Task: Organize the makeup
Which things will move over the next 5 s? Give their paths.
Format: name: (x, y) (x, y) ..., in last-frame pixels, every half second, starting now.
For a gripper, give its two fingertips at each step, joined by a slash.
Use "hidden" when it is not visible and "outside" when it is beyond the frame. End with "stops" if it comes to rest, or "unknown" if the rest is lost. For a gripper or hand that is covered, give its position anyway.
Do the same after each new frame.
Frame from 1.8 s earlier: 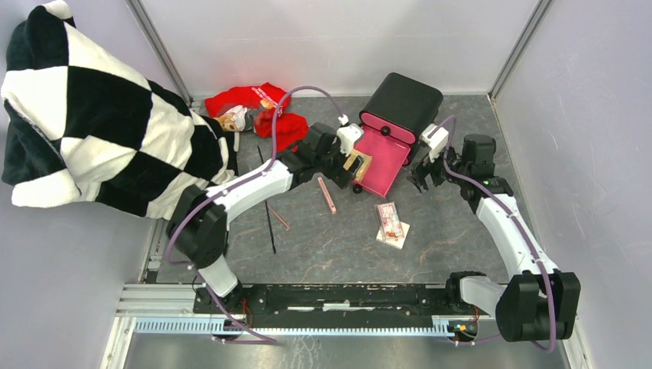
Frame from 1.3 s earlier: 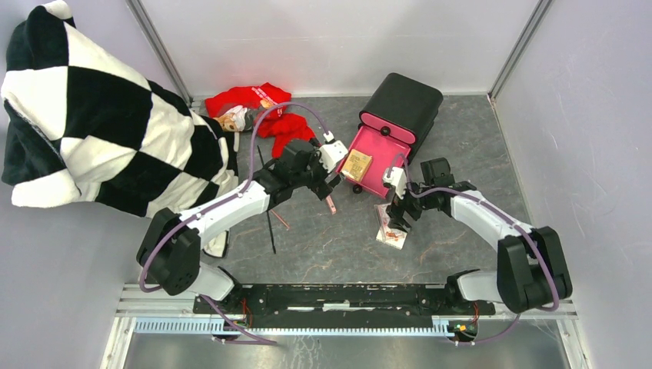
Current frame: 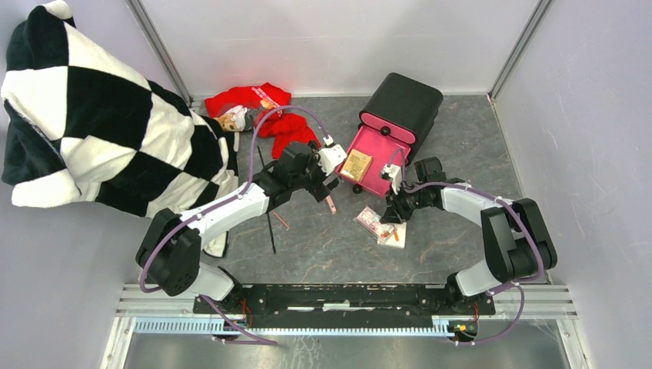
pink patterned palette: (373, 223) (372, 224) (369, 222) (366, 220) (366, 219) (359, 201) hidden hidden hidden hidden hidden
robot's left gripper: (317, 162)/(333, 185) (315, 161)/(331, 183) (310, 157)/(327, 179) (306, 156)/(324, 178) (304, 156)/(322, 179) (282, 142)/(304, 160) stops
robot's right gripper: (380, 221)/(382, 217) (374, 230)/(382, 208) (369, 239)/(377, 214) (372, 239)/(381, 214) (371, 235)/(378, 217) (364, 222)/(370, 203) (368, 170)/(378, 151) (375, 161)/(383, 142) (378, 160)/(386, 142) (378, 162)/(386, 145) (387, 153)/(397, 137)

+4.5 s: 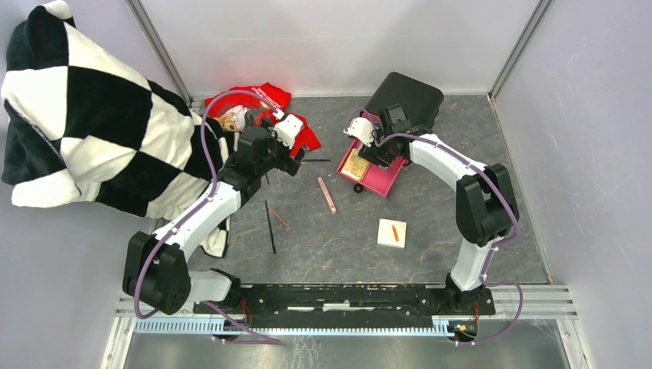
robot's right gripper: (379, 162)/(386, 145) (387, 153)/(397, 137) (388, 152)/(398, 135) (389, 154)/(399, 136) (388, 155)/(397, 136) (382, 162)/(393, 140) (384, 177)/(394, 151) (389, 241)/(388, 213) (391, 245)/(390, 217) (391, 248)/(391, 222) (389, 233)/(389, 211)

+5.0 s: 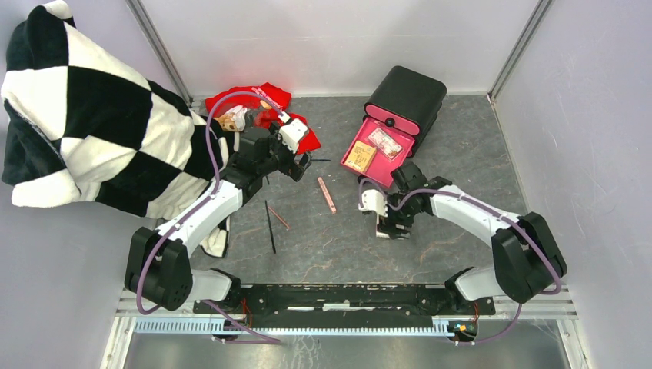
white square palette with orange mark: (390, 224) (376, 173) (375, 167) (375, 164) (375, 163) (374, 162) (375, 163) (376, 170) stops
robot's left gripper: (290, 143)/(310, 162) (284, 140)/(306, 157) (278, 137)/(302, 154) stops
robot's right gripper: (390, 235)/(389, 214) (376, 178)/(377, 155) (378, 173)/(385, 151) (378, 174)/(386, 156) (374, 173)/(383, 157) (372, 174)/(380, 159) (374, 172)/(382, 157) (374, 179)/(382, 164) (376, 177)/(385, 162) (380, 169)/(391, 155) (377, 173)/(389, 153)

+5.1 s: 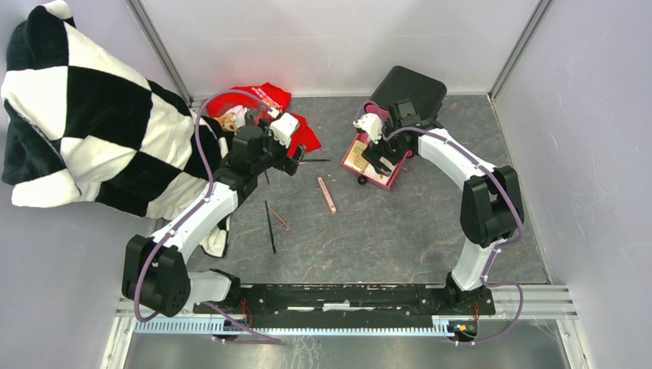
slim pink makeup stick: (327, 195) (327, 195) (327, 195) (326, 195) (327, 187) (347, 161) (376, 146) stops
robot's left gripper: (279, 138)/(303, 154) (278, 137)/(301, 154) (242, 129)/(271, 135) (239, 127)/(268, 132) (238, 126)/(267, 131) (237, 126)/(266, 131) (242, 125)/(270, 132) (258, 136)/(282, 148) (267, 147)/(287, 163) (270, 152)/(289, 168) (271, 151)/(290, 168)
robot's right gripper: (377, 171)/(389, 150) (364, 178)/(374, 156) (333, 199)/(341, 179) (325, 204)/(332, 192) (327, 196)/(328, 195) (356, 160)/(357, 158) (381, 150)/(382, 149) stops

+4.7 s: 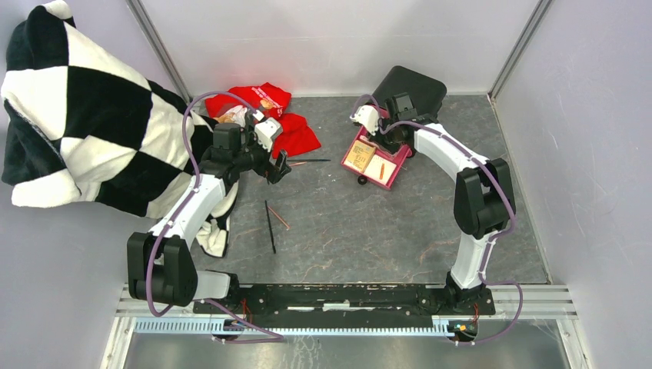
robot's left gripper: (271, 151)/(290, 168) (271, 151)/(290, 168) (272, 149)/(291, 166) (272, 148)/(291, 166) (273, 149)/(291, 166) (273, 149)/(292, 167) (311, 163)/(326, 184) (337, 184)/(354, 196) (356, 183)/(370, 188) (365, 184)/(373, 187) (366, 184)/(370, 185)
robot's right gripper: (382, 148)/(384, 145) (382, 151)/(387, 142) (386, 147)/(391, 139) (390, 142)/(391, 139) (390, 141)/(391, 140) (389, 145)/(396, 136) (393, 155)/(401, 143) (407, 163)/(419, 152) (415, 163)/(428, 153) stops

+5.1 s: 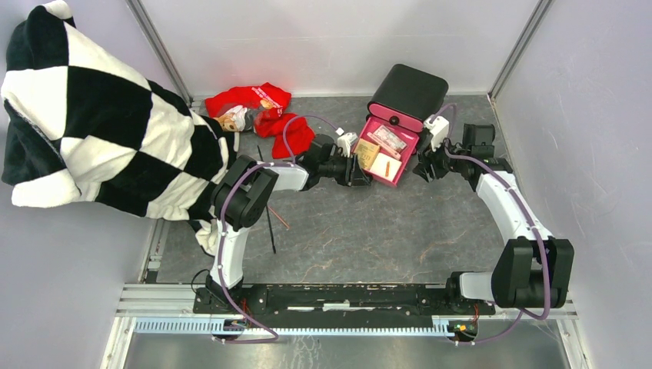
black organizer with pink drawers: (399, 122) (401, 120) (401, 120) (401, 120) (401, 120) (401, 120) (401, 119) (401, 118) (402, 115) (406, 110) (407, 108)
gold square compact: (366, 154) (369, 151) (370, 152) (368, 153) (368, 153) (368, 153) (367, 148) (366, 141) (369, 133) (376, 124) (379, 120)
robot's left gripper: (367, 183)/(371, 184) (370, 179)/(373, 180) (371, 173)/(374, 174) (357, 175)/(361, 177) (346, 177)/(351, 182) (343, 179)/(347, 185) stops
robot's right gripper: (412, 169)/(422, 159) (388, 185)/(395, 173) (388, 181)/(393, 173) (388, 177)/(389, 176) (389, 175)/(389, 175) (385, 180)/(389, 174) (388, 176)/(388, 176) (386, 164)/(386, 164) (390, 156)/(390, 156) (398, 146)/(398, 146) (403, 138)/(406, 132)

